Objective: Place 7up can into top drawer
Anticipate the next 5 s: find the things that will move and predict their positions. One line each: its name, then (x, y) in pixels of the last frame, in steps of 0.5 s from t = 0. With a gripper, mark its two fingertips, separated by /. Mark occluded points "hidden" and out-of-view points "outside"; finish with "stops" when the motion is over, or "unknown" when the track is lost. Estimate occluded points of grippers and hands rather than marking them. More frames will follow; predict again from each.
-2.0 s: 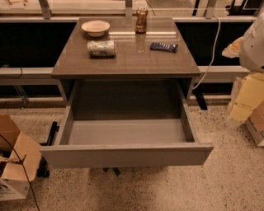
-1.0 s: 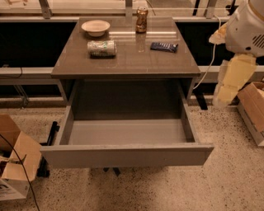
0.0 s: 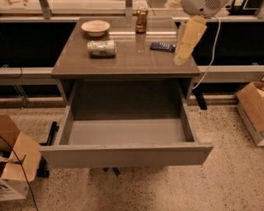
robot gripper: (178, 63)/(166, 6) (164, 64)/(156, 9) (137, 64)/(134, 17) (118, 63)/(119, 23) (111, 63)/(114, 26) (105, 59)/(115, 25) (99, 54)/(116, 23) (95, 54)/(113, 28) (92, 54)/(109, 33) (93, 54)/(108, 35) (96, 51)/(103, 41)

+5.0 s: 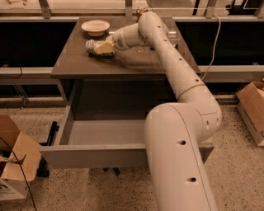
silver and green 7up can: (100, 48) (100, 48) (100, 45) (103, 42) (108, 43) (111, 70) (111, 83) (110, 95) (115, 112) (120, 118) (125, 125)
robot gripper: (96, 51)/(103, 41) (96, 50)/(101, 42) (97, 48)/(101, 39) (100, 46)/(103, 36) (106, 47)/(107, 36) (109, 74)/(110, 63) (109, 88)/(110, 77) (109, 99)/(110, 89) (114, 116)/(115, 105) (117, 123)/(121, 107) (120, 129)/(128, 108)

